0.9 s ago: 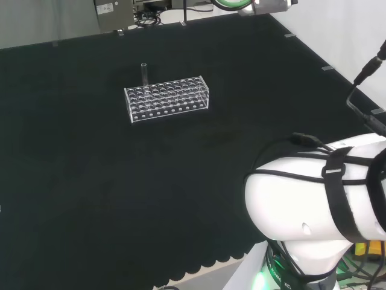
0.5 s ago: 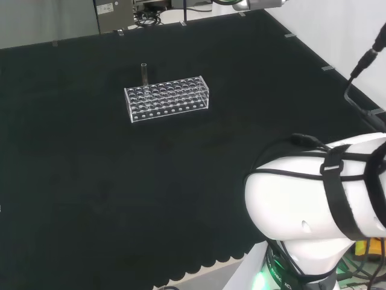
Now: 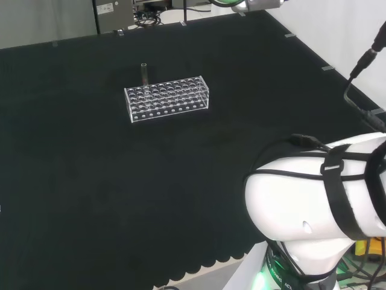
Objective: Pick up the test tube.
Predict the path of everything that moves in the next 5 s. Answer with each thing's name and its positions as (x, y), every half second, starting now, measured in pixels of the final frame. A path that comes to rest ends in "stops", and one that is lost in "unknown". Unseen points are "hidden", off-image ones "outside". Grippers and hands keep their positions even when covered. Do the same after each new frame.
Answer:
robot's hand: outside outside outside (157, 10) (148, 20) (142, 36) (140, 51) (144, 68) (147, 71) stops

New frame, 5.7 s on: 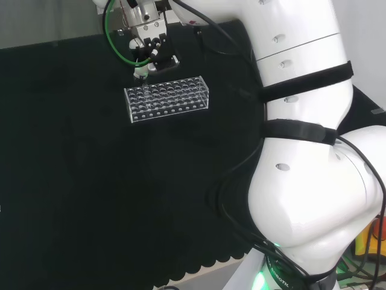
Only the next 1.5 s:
clear glass test tube: (145, 85) (147, 77) (148, 70) (149, 63)
robot's hand: (144, 76) (138, 75) (139, 59) (143, 50)

